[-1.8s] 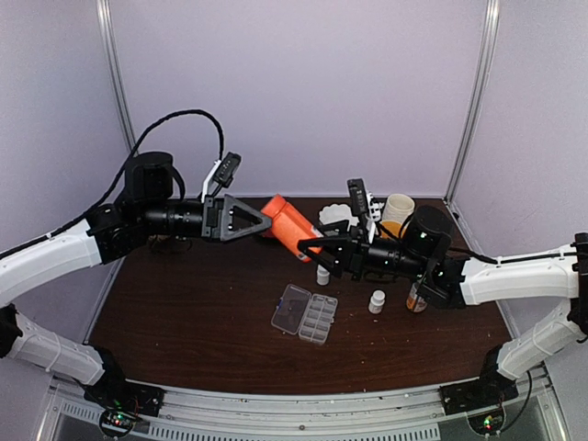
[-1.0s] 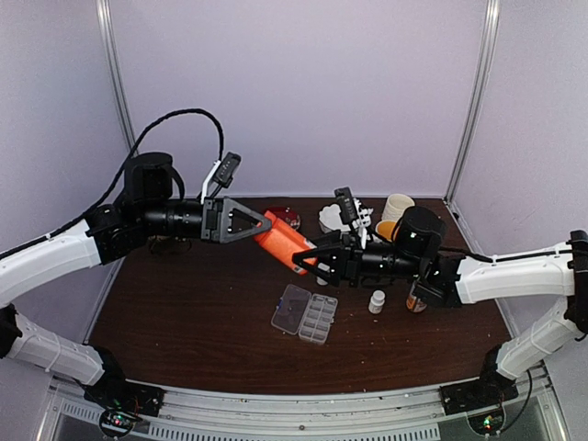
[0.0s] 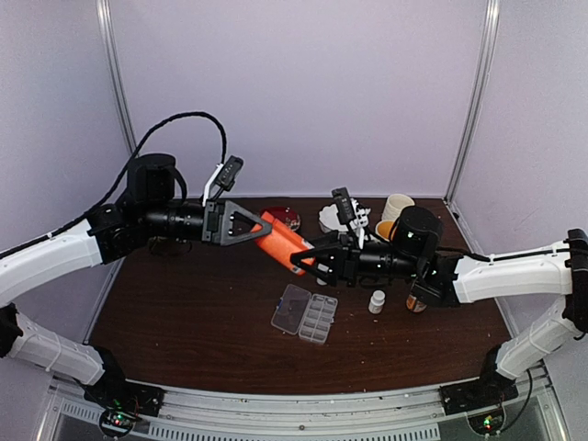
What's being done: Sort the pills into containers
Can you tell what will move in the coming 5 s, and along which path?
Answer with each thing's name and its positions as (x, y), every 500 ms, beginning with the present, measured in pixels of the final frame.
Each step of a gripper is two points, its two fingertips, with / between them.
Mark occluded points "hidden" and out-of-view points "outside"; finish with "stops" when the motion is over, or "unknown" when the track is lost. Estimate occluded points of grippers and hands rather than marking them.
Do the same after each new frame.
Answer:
orange pill bottle: (285, 244) (285, 244) (289, 234) (289, 232) (288, 232) (288, 233) (288, 243) (285, 253) (282, 259) (278, 261) (277, 262)
orange bottle cap: (262, 225) (262, 225) (263, 215) (262, 214) (262, 215) (262, 219) (261, 231) (256, 242) (251, 250) (249, 252) (247, 254)
robot's left gripper: (266, 231)/(271, 229) (266, 230)/(270, 228) (268, 220)/(269, 217) (268, 220)/(269, 218) (266, 220)/(270, 215) (262, 230)/(271, 211) (218, 175)/(223, 198) (237, 223)/(228, 284) (252, 231)/(241, 286) (252, 229)/(244, 278) (253, 236)/(247, 272)
robot's right gripper: (293, 257)/(296, 247) (293, 261)/(297, 242) (301, 258)/(303, 241) (302, 252)/(303, 242) (299, 254)/(306, 236) (299, 257)/(308, 235) (304, 265)/(307, 246) (309, 274)/(309, 257) (300, 278)/(299, 262) (297, 278)/(296, 262) (295, 279)/(293, 263)

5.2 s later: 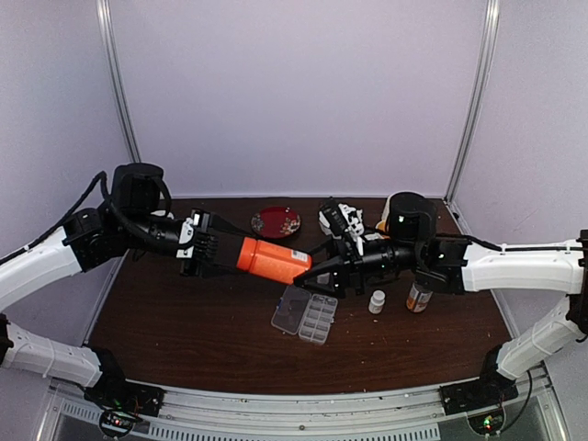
orange pill bottle: (277, 262) (281, 245) (283, 229) (282, 247) (280, 269) (274, 274) (268, 275) (266, 272) (268, 269) (278, 248) (294, 233)
orange bottle cap: (247, 255) (251, 234) (254, 216) (251, 237) (247, 261) (241, 267) (235, 267) (233, 264) (235, 260) (246, 235) (249, 224)
robot's left gripper: (254, 239)/(247, 271) (256, 228)/(253, 253) (253, 221)/(259, 217) (221, 202)/(229, 189) (204, 194)/(199, 260) (239, 234)/(223, 299) (242, 237)/(228, 294) (241, 242)/(230, 290) (243, 247)/(234, 283) (248, 221)/(248, 243) (252, 221)/(257, 210)
robot's right gripper: (295, 281)/(293, 264) (296, 267)/(298, 243) (294, 254)/(304, 226) (298, 271)/(307, 243) (297, 292)/(298, 265) (292, 294)/(291, 268) (287, 295)/(287, 271) (285, 293)/(284, 269) (285, 293)/(285, 269) (294, 270)/(299, 241) (307, 258)/(318, 231)

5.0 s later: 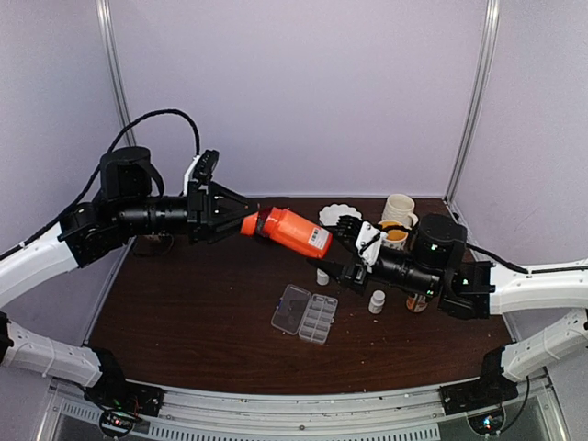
orange pill bottle: (296, 232) (309, 242) (324, 279) (342, 322) (344, 330) (339, 331) (334, 332) stops
orange bottle cap: (249, 223) (217, 198) (200, 221) (233, 252) (242, 254) (243, 254) (245, 258) stops
robot's left gripper: (252, 221)/(257, 209) (216, 197)/(225, 188) (194, 219)/(209, 218) (228, 248)/(242, 251) (239, 249)/(251, 252) (240, 250)/(252, 254) (242, 253)/(253, 257) stops
robot's right gripper: (308, 257)/(320, 231) (318, 265)/(330, 242) (334, 302)/(344, 283) (351, 340)/(360, 325) (352, 346)/(362, 333) (347, 346)/(357, 333) (343, 346)/(353, 332) stops

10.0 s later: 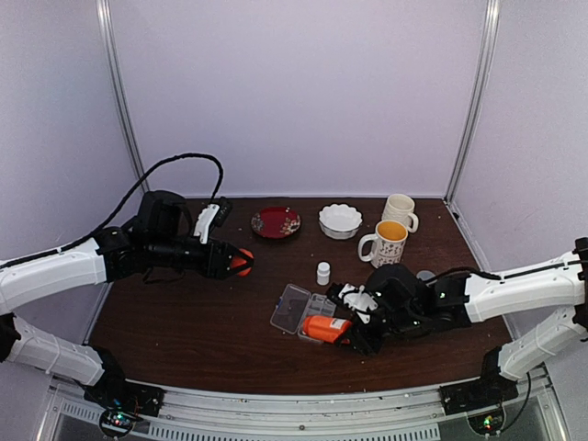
orange pill bottle: (327, 329) (325, 329) (326, 330) (327, 329) (327, 327) (328, 327) (332, 329) (337, 332) stops
robot's right gripper: (336, 343)/(346, 327) (335, 343)/(345, 328) (334, 344)/(344, 329) (337, 343)/(347, 327) (337, 342)/(347, 326) (336, 342)/(347, 327) (341, 343)/(351, 328) (346, 346)/(356, 331) stops

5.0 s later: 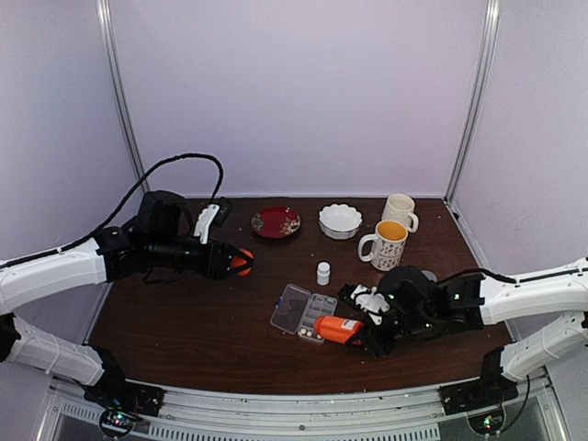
orange pill bottle: (339, 330) (340, 328) (339, 329) (338, 330) (338, 331) (336, 331) (335, 330) (338, 329) (343, 327) (347, 311) (384, 209)
orange bottle cap: (242, 262) (242, 262) (242, 263) (242, 263) (242, 263) (242, 263) (242, 263) (242, 263) (242, 264) (243, 265) (244, 248)
robot's left gripper: (239, 257)/(251, 262) (239, 258)/(251, 263) (239, 258)/(251, 263) (239, 258)/(251, 263) (239, 258)/(251, 262) (239, 258)/(251, 262) (239, 258)/(251, 263) (239, 258)/(251, 263) (239, 258)/(251, 263) (241, 260)/(252, 264) (242, 245)/(253, 248)
robot's right gripper: (347, 344)/(358, 328) (348, 340)/(359, 324) (348, 344)/(358, 328) (347, 343)/(358, 328) (347, 345)/(358, 329) (346, 344)/(356, 329) (345, 343)/(356, 327) (345, 342)/(355, 326) (350, 342)/(360, 326) (355, 331)/(365, 315) (378, 255)/(390, 234)

